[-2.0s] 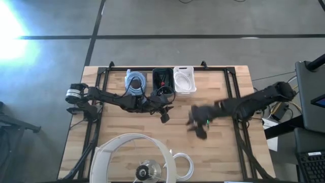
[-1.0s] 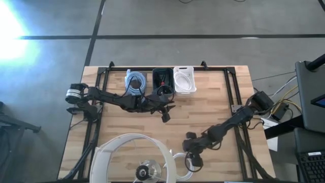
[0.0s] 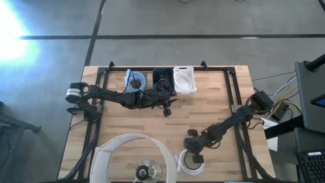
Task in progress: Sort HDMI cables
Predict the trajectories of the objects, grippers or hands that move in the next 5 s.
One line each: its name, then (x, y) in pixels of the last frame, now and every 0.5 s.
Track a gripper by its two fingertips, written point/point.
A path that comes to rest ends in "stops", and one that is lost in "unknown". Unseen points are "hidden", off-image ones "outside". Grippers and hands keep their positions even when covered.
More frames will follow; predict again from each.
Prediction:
coiled white cable: (190, 162) (188, 109) (184, 84) (183, 78) stops
robot's left gripper: (176, 94)/(177, 98) (176, 94)/(178, 97) (176, 94)/(178, 97) (175, 95)/(176, 99) (173, 97)/(174, 100) (173, 97)/(174, 101) (168, 96)/(169, 99) (148, 91)/(149, 94) (136, 92)/(138, 95) (132, 92)/(133, 95) (133, 94)/(134, 97)
robot's right gripper: (187, 151)/(187, 151) (193, 101)/(193, 101) (191, 77)/(191, 77) (187, 71)/(187, 70) (186, 73)/(187, 72) (186, 71)/(188, 69) (195, 83)/(197, 80) (207, 99)/(207, 97) (209, 101)/(209, 99) (208, 102)/(209, 100) (206, 103)/(207, 101)

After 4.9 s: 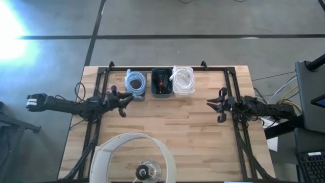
robot's left gripper: (132, 93)/(133, 96) (134, 96)/(135, 99) (134, 98)/(135, 101) (131, 97)/(132, 101) (128, 103)/(128, 106) stops

